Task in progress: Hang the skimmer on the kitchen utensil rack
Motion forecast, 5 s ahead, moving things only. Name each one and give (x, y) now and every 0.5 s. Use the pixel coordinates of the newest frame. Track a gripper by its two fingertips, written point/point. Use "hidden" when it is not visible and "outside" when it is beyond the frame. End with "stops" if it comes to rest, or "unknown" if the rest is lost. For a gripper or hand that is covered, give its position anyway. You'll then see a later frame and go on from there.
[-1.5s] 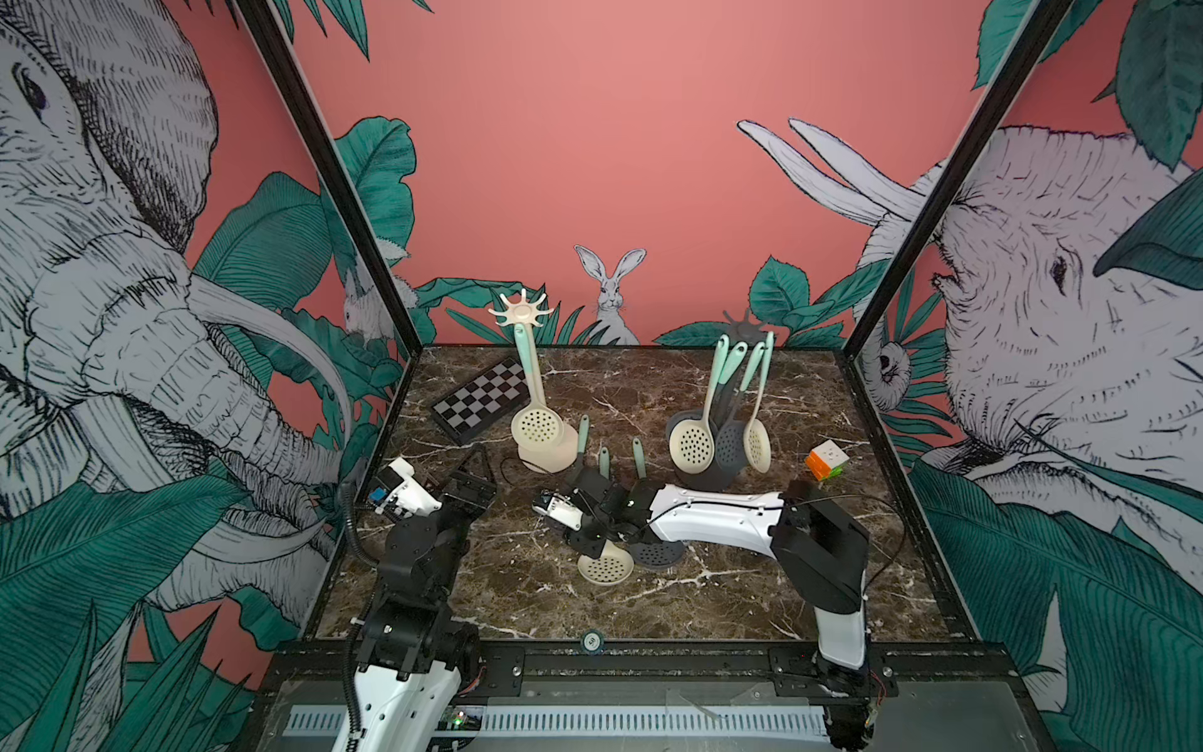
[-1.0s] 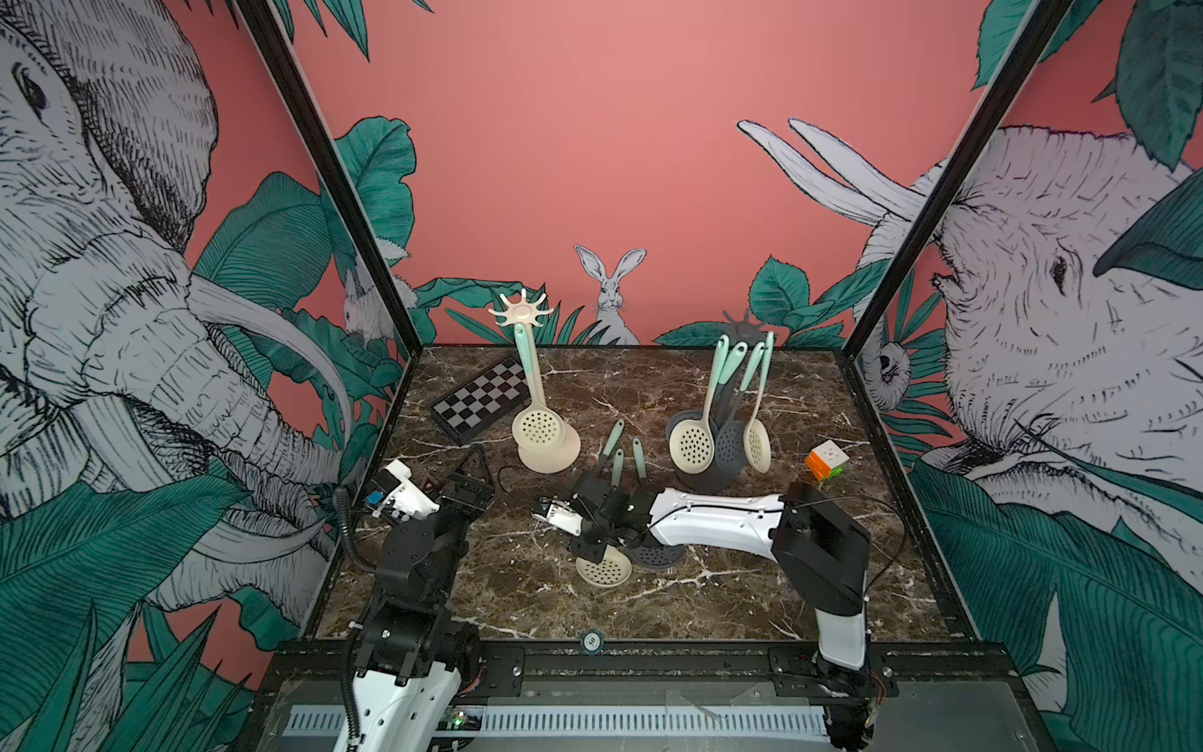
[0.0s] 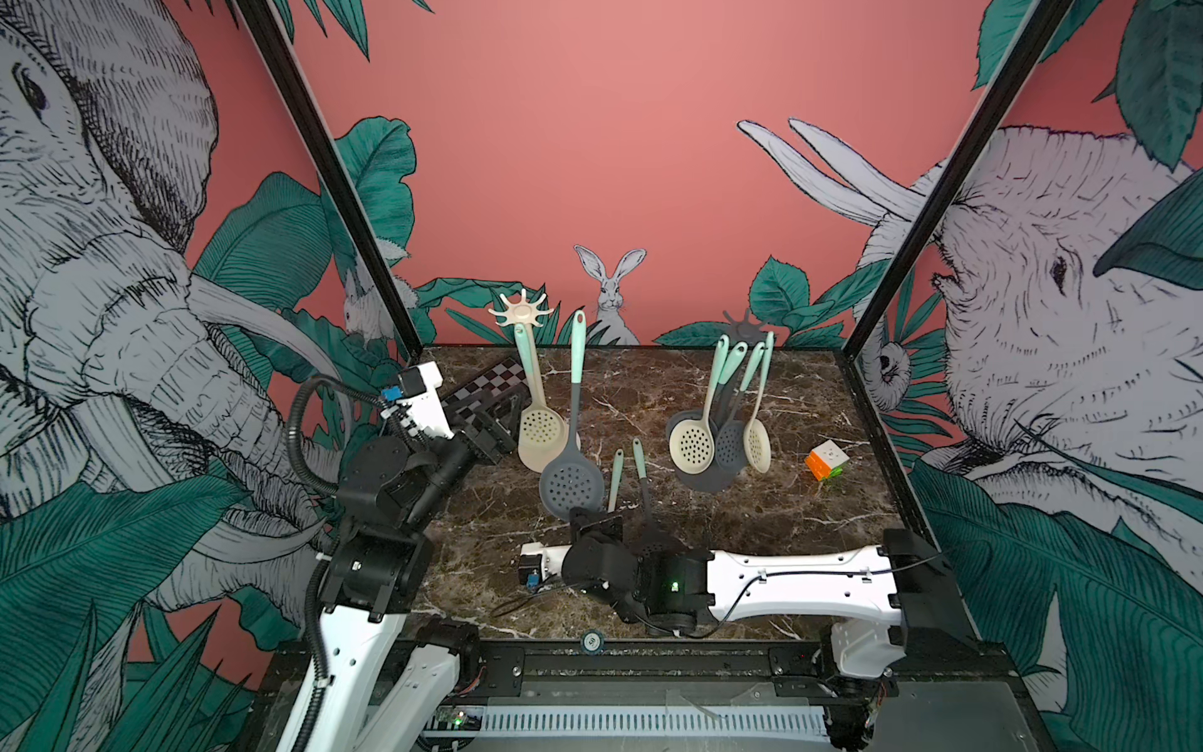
gray skimmer with mint handle: (573, 434) (565, 434) (557, 433) (549, 432) (555, 432) (556, 432) (556, 439) (558, 444) (561, 442) (576, 427) (577, 435)
robot's left gripper: (492, 391)/(522, 387) (541, 389)/(560, 393) (550, 388)/(559, 390) (553, 384)/(555, 385) (549, 382)/(551, 383) (549, 381)/(550, 382) (547, 385)/(549, 385) (548, 392)/(549, 393) (547, 394)/(548, 395) (531, 397)/(545, 402) (514, 402)/(534, 408)
robot's right gripper: (574, 512)/(574, 512) (561, 505)/(561, 505) (557, 512)/(556, 512) (553, 514)/(553, 514) (561, 523)/(565, 504) (563, 547)/(578, 507) (567, 458)/(586, 436) (546, 439)/(558, 428) (549, 430)/(554, 426) (566, 415)/(567, 414) (565, 426)/(565, 426)

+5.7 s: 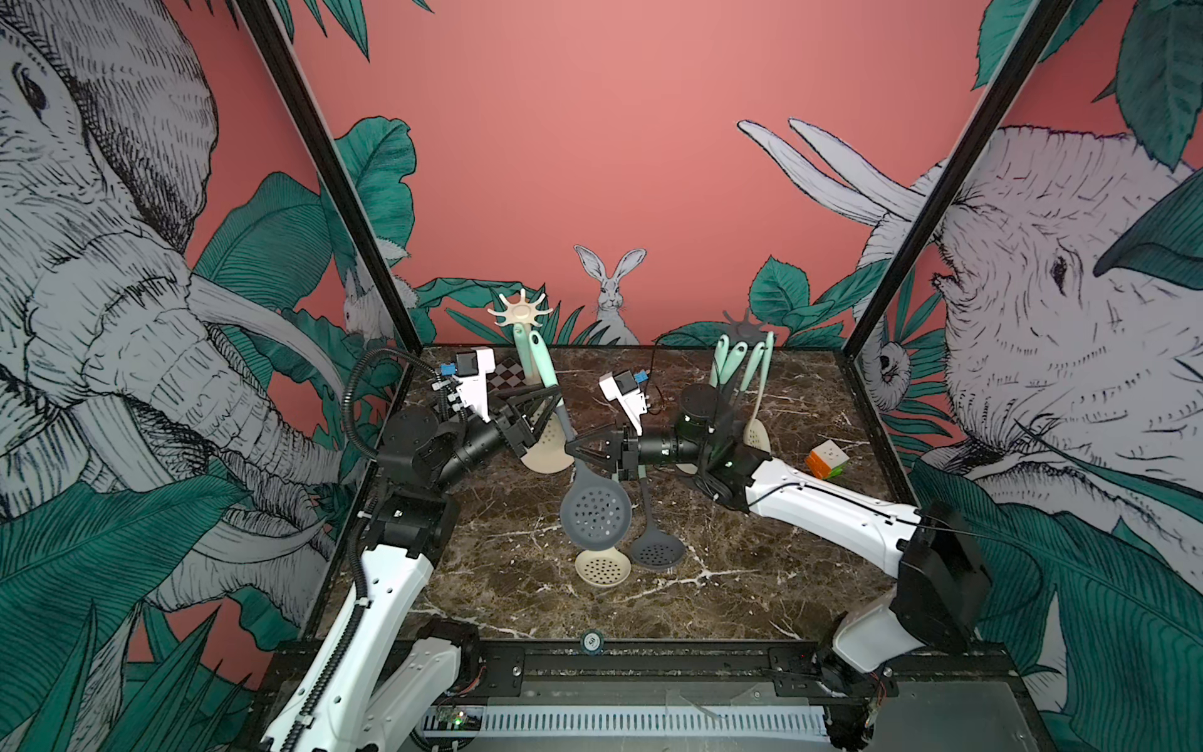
gray skimmer with mint handle: (577, 457) (573, 464) (566, 463) (558, 462) (554, 461) (552, 459) (570, 442) (587, 430) (590, 426) (584, 420) (579, 421)
robot's left gripper: (549, 386)/(559, 390) (558, 386)/(560, 387) (544, 387)/(547, 387) (536, 388)/(539, 388) (528, 390)/(531, 390) (524, 389)/(527, 389) (502, 389)/(528, 390) (488, 397)/(516, 398) stops
robot's right gripper: (566, 450)/(566, 450) (563, 455)/(563, 455) (569, 439)/(583, 425) (547, 452)/(564, 437) (540, 452)/(549, 444) (538, 453)/(541, 451) (558, 440)/(560, 438) (587, 416)/(589, 414) (578, 428)/(580, 427) (574, 416)/(575, 414) (568, 421)/(569, 419)

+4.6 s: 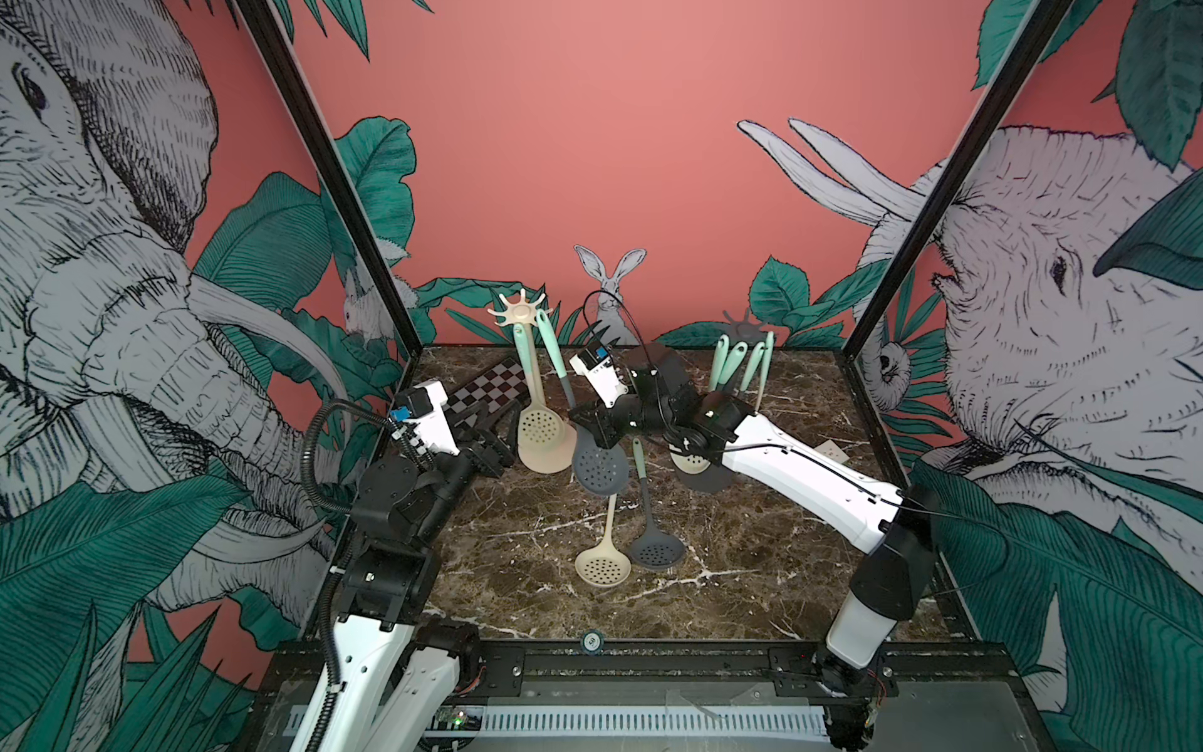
gray skimmer with mint handle: (583, 419) (578, 421) (570, 419) (556, 403) stops
cream skimmer with mint handle: (607, 528) (607, 528) (607, 528) (607, 528) (607, 528) (607, 528) (607, 527) (605, 520) (608, 449) (588, 410) (574, 417)
robot's left gripper: (488, 403)/(517, 402) (488, 403)/(518, 402) (490, 405)/(518, 404) (490, 406)/(519, 405) (490, 403)/(519, 400) (487, 404)/(515, 399) (487, 404)/(515, 399) (486, 405)/(514, 400) (487, 400)/(515, 397) (527, 369)/(547, 375) (550, 372)/(563, 380)
robot's right gripper: (571, 414)/(573, 412) (567, 421)/(569, 419) (562, 422)/(564, 421) (577, 453)/(589, 443) (606, 543)/(615, 527) (580, 584)/(588, 564) (586, 591)/(592, 574) (588, 574)/(588, 573) (594, 517)/(594, 517) (575, 490)/(575, 490) (550, 505)/(550, 504)

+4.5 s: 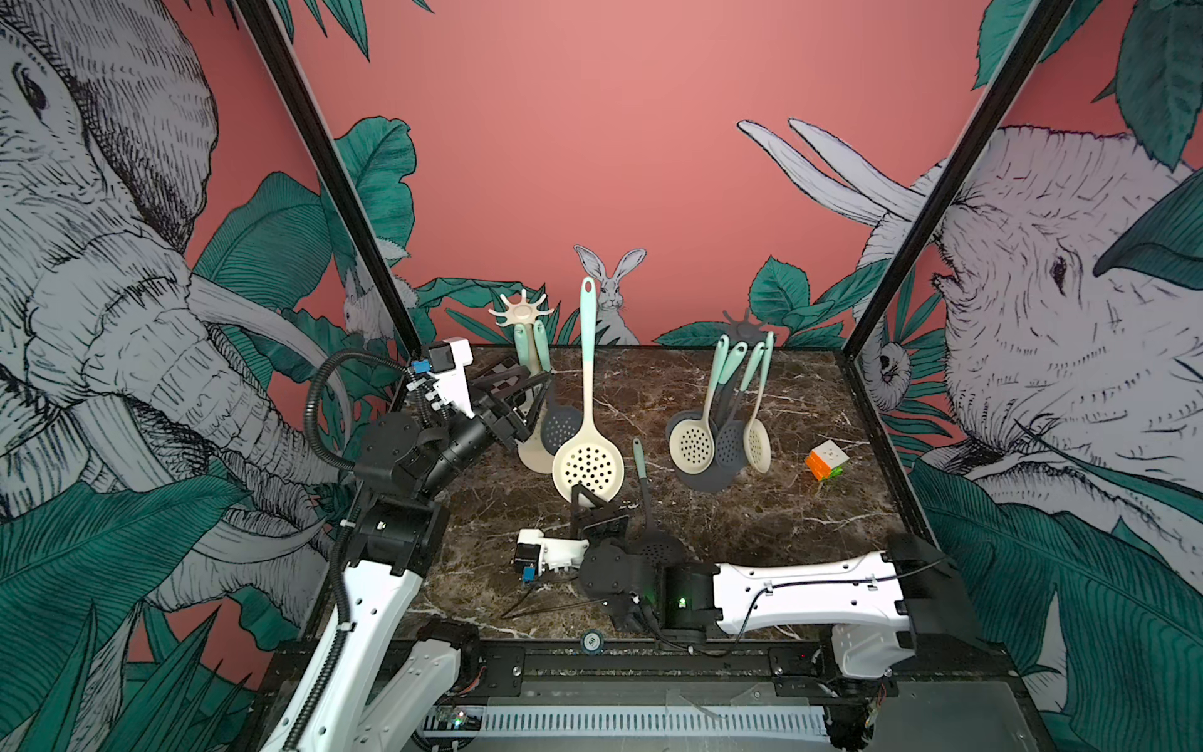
cream skimmer with mint handle: (588, 410) (574, 417) (560, 425) (548, 430) (545, 429) (543, 429) (549, 430) (582, 418) (601, 404) (597, 409) (593, 411)
robot's left gripper: (527, 369)/(547, 376) (550, 372)/(563, 380) (554, 373)/(555, 374) (544, 370)/(546, 371) (542, 367)/(543, 367) (534, 375)/(536, 375) (532, 379)/(534, 380) (497, 384)/(526, 389) (493, 393)/(522, 400) (482, 406)/(516, 414) (487, 405)/(520, 412)
robot's right gripper: (575, 490)/(575, 490) (550, 505)/(550, 504) (540, 509)/(541, 509) (549, 522)/(565, 492) (553, 430)/(577, 411) (528, 435)/(545, 424) (528, 421)/(531, 418) (567, 406)/(570, 404) (590, 392)/(592, 391) (580, 406)/(581, 405) (577, 407)/(578, 406)

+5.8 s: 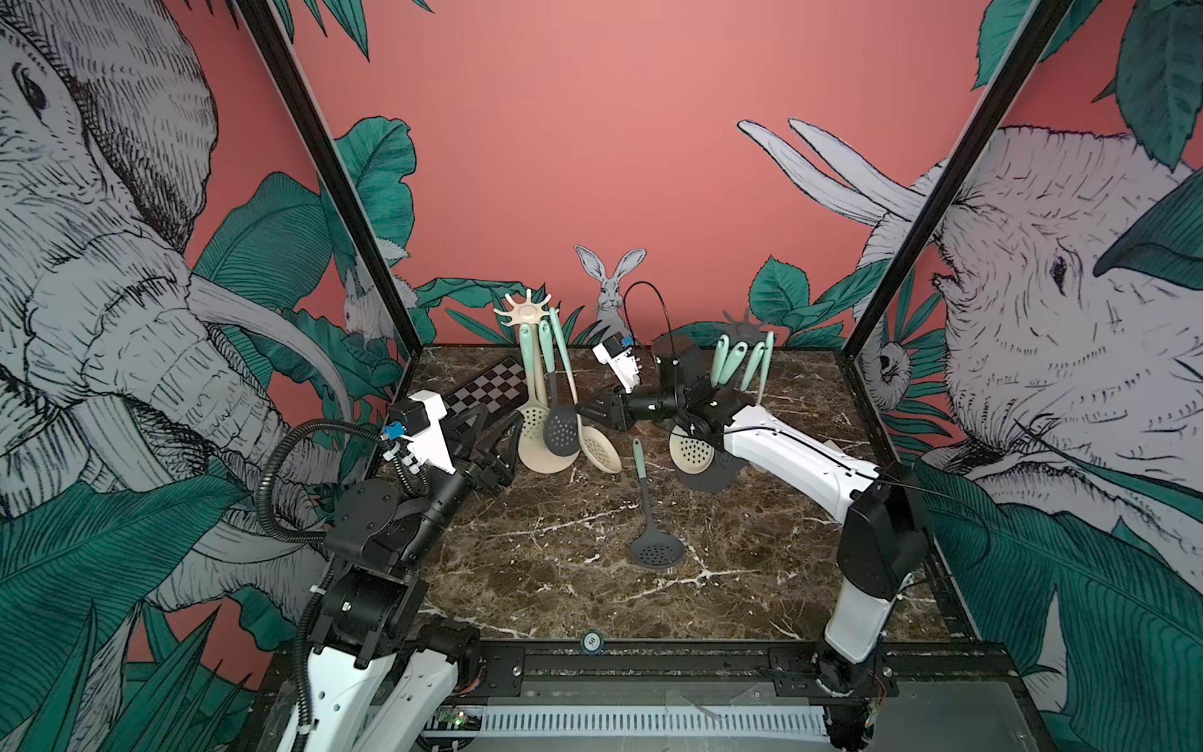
gray skimmer with mint handle: (650, 515) (650, 515) (650, 515) (650, 515) (650, 515) (649, 512) (633, 461) (589, 412) (562, 398) stops
robot's left gripper: (489, 405)/(521, 413) (489, 406)/(521, 413) (474, 404)/(511, 404) (468, 405)/(505, 401) (470, 407)/(506, 403) (470, 409)/(506, 404) (468, 410)/(504, 406) (522, 381)/(550, 390) (545, 374)/(563, 383) (561, 374)/(563, 374) (557, 372)/(559, 372)
robot's right gripper: (577, 408)/(582, 404) (584, 415)/(592, 410) (620, 478)/(630, 465) (643, 570)/(653, 549) (643, 574)/(650, 557) (644, 568)/(644, 566) (627, 530)/(627, 529) (595, 485)/(595, 485) (576, 480)/(576, 479) (567, 484)/(567, 483) (566, 514)/(578, 483)

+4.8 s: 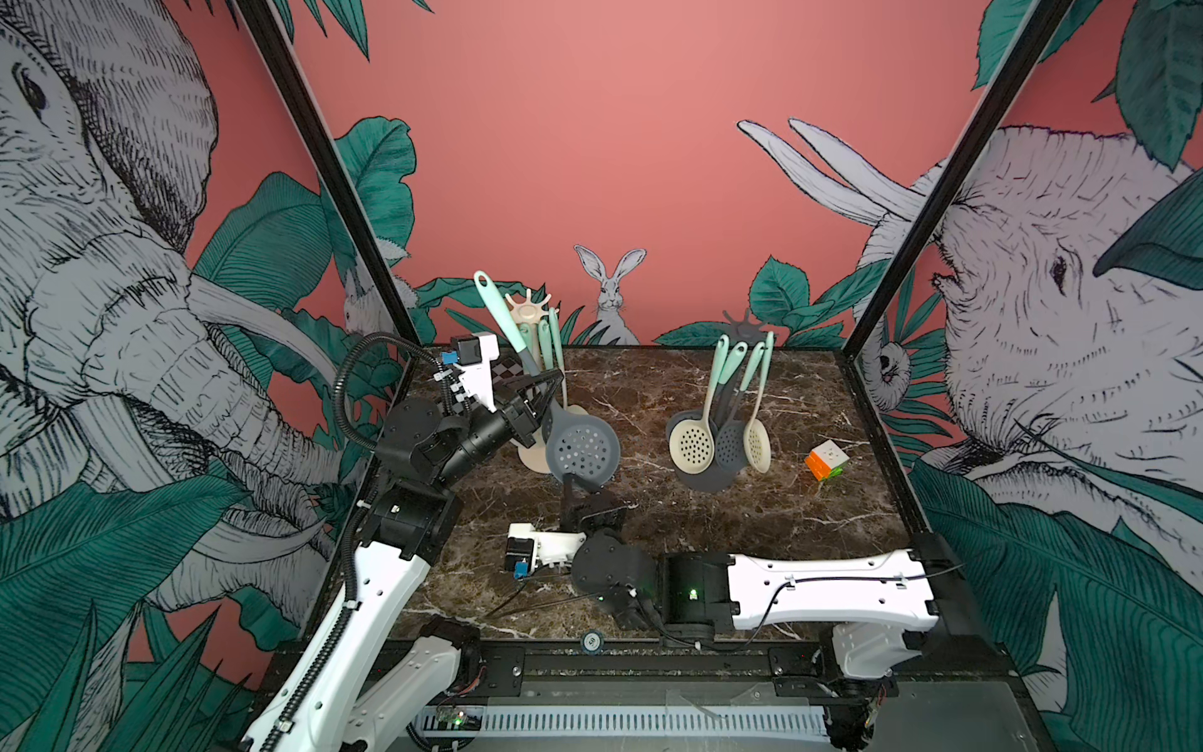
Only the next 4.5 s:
gray skimmer with mint handle: (553, 397) (554, 395) (560, 414) (561, 423) (562, 428) (572, 416) (568, 407) (561, 407) stops
robot's left gripper: (558, 372)/(560, 373) (562, 372)/(564, 373) (575, 392)/(576, 394) (578, 401)/(579, 403) (578, 407)/(579, 409) (571, 409)/(579, 418) (533, 398)/(549, 402) (547, 392)/(561, 394) (548, 389)/(562, 391) (557, 387)/(565, 388)
robot's right gripper: (563, 497)/(568, 478) (577, 492)/(594, 461) (567, 457)/(581, 438) (574, 444)/(587, 426) (563, 451)/(573, 433) (561, 444)/(562, 443) (574, 411)/(575, 410) (570, 418)/(571, 417) stops

